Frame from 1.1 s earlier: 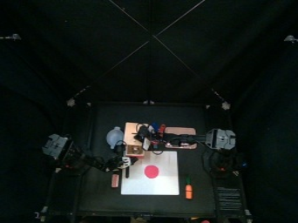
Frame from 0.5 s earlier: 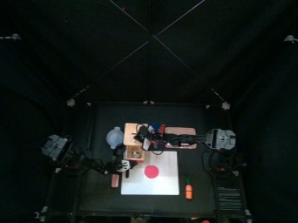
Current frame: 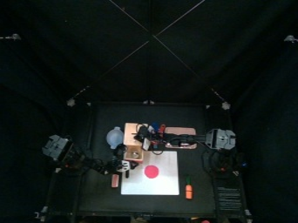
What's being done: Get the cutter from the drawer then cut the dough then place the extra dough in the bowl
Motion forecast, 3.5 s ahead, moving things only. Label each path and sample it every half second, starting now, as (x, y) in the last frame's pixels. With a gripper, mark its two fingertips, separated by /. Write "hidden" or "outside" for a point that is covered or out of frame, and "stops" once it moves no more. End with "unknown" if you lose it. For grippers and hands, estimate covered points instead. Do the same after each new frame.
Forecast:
left gripper: (137, 163)/(139, 165) (130, 170)/(131, 172) (124, 152)/(125, 160) (118, 134)/(120, 148) (116, 130)/(118, 146) (115, 129)/(117, 146) stops
right gripper: (134, 138)/(135, 136) (134, 138)/(135, 136) (134, 145)/(134, 143) (134, 153)/(134, 151) (134, 155)/(134, 153) (134, 155)/(135, 153) (135, 154)/(136, 152) (137, 151)/(137, 149)

